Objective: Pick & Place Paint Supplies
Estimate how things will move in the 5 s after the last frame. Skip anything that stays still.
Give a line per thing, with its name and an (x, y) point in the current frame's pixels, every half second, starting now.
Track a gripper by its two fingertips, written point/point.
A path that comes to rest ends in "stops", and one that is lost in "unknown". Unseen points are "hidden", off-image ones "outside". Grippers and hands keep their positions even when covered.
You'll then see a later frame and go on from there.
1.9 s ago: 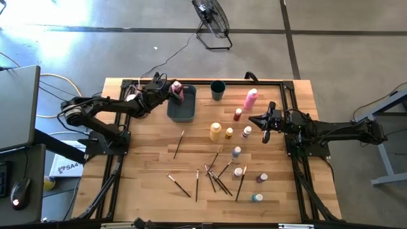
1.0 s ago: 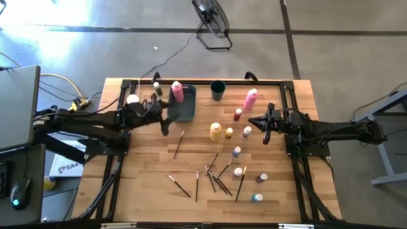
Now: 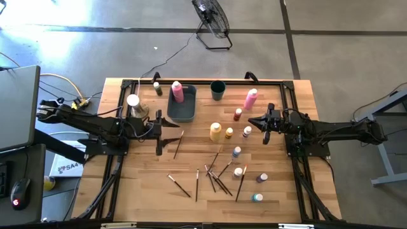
robot's left gripper: (180, 127)/(181, 138) (182, 125)/(183, 137) (194, 120)/(195, 130) (204, 121)/(205, 131) (213, 121)/(214, 132) (213, 120)/(215, 130) (214, 120)/(215, 129) (216, 121)/(216, 131) (217, 121)/(218, 130) (221, 122)/(222, 132) (221, 122)/(222, 132)

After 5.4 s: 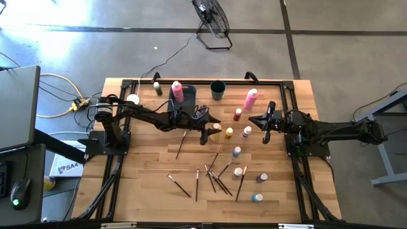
robot's left gripper: (221, 123)/(222, 131) (221, 123)/(222, 129) (221, 124)/(222, 130) (221, 124)/(221, 129) (218, 120)/(218, 126) (216, 119)/(217, 125) (216, 125)/(216, 131) (214, 119)/(215, 126) (212, 121)/(212, 127) stops

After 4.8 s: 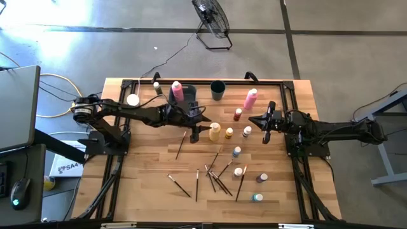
large yellow paint bottle: (215, 132) (215, 132) (215, 132) (215, 132) (215, 132) (215, 132) (215, 132) (215, 132) (215, 132) (210, 125) (194, 104)
robot's left gripper: (212, 121)/(212, 128) (214, 120)/(213, 131) (218, 121)/(218, 132) (219, 121)/(220, 132) (219, 121)/(220, 132) (219, 123)/(220, 130) (219, 124)/(219, 129) (219, 124)/(219, 129) (219, 124)/(219, 129) (215, 116)/(216, 122) (200, 94)/(203, 100)

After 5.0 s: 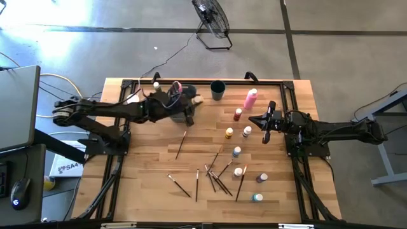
large yellow paint bottle: (194, 104) (188, 95) (188, 92) (189, 92) (190, 94) stops
robot's left gripper: (200, 94)/(203, 100) (192, 84)/(196, 89) (191, 82)/(195, 85) (191, 81)/(195, 85) (191, 83)/(195, 86) (190, 82)/(194, 85) (190, 83)/(194, 86) (188, 82)/(193, 86) (186, 81)/(194, 86) (186, 81)/(195, 87) (189, 78)/(197, 84)

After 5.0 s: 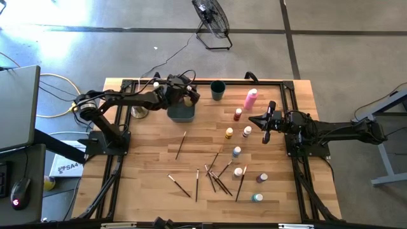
robot's left gripper: (189, 78)/(197, 84) (190, 76)/(199, 82) (192, 78)/(200, 86) (192, 79)/(199, 87) (187, 86)/(194, 96) (189, 97)/(191, 101) (189, 101)/(189, 101) (191, 105)/(191, 106) (180, 100)/(180, 101) (179, 109)/(179, 110) (180, 115)/(180, 115)
robot's right gripper: (249, 118)/(249, 118) (249, 118)/(249, 118) (249, 118)/(249, 118) (249, 118)/(249, 118) (250, 113)/(250, 113) (250, 112)/(250, 112) (252, 110)/(252, 110) (256, 104)/(256, 104) (256, 104)/(256, 104) (254, 106)/(254, 106) (253, 108)/(253, 108)

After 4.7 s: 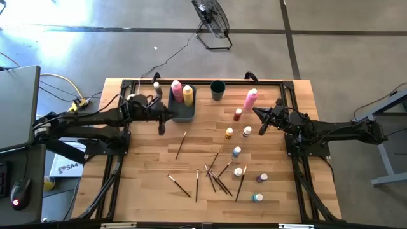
robot's left gripper: (180, 114)/(180, 114) (180, 115)/(180, 115) (180, 115)/(180, 115) (180, 115)/(180, 116) (180, 111)/(180, 111) (184, 117)/(184, 117) (188, 125)/(188, 125) (188, 128)/(188, 129) (190, 129)/(190, 129) (186, 130)/(189, 133) (183, 128)/(191, 133)

